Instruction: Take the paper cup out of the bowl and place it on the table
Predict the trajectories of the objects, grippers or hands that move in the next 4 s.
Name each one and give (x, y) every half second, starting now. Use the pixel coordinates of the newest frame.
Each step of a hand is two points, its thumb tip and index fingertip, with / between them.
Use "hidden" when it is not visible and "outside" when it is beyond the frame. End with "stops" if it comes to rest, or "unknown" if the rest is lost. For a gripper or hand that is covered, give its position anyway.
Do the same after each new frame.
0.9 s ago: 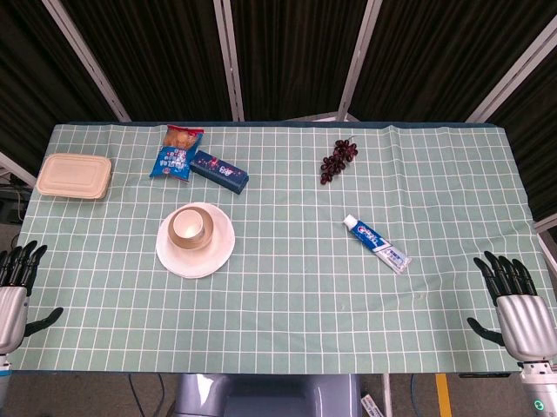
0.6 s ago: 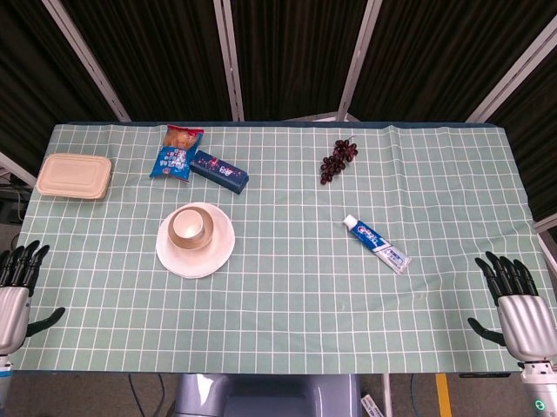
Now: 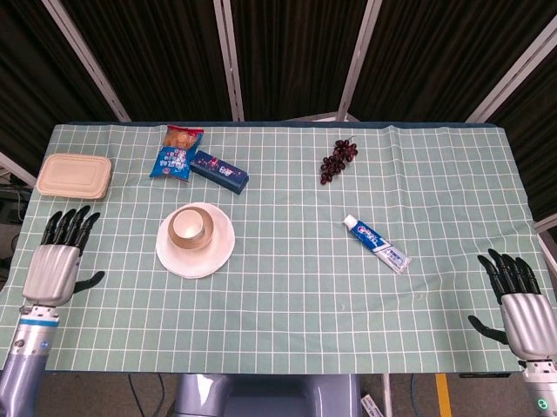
white paper cup: (189, 225) (189, 225) (189, 225) (190, 225) (187, 224) (181, 258) (181, 305) (181, 311) (180, 312)
left robot hand: (104, 273)/(99, 214) (154, 247)/(154, 231) (171, 242)/(171, 229) (184, 239)/(185, 231) (180, 237)/(182, 232) (169, 271)/(172, 267) (167, 316)/(171, 312) (169, 324)/(173, 320) (158, 331)/(175, 294)
right robot hand: (469, 317)/(479, 256) (471, 314)/(484, 253) (473, 312)/(488, 250) (476, 310)/(494, 249) (477, 310)/(496, 248) (475, 311)/(492, 250) (474, 313)/(490, 251) stops

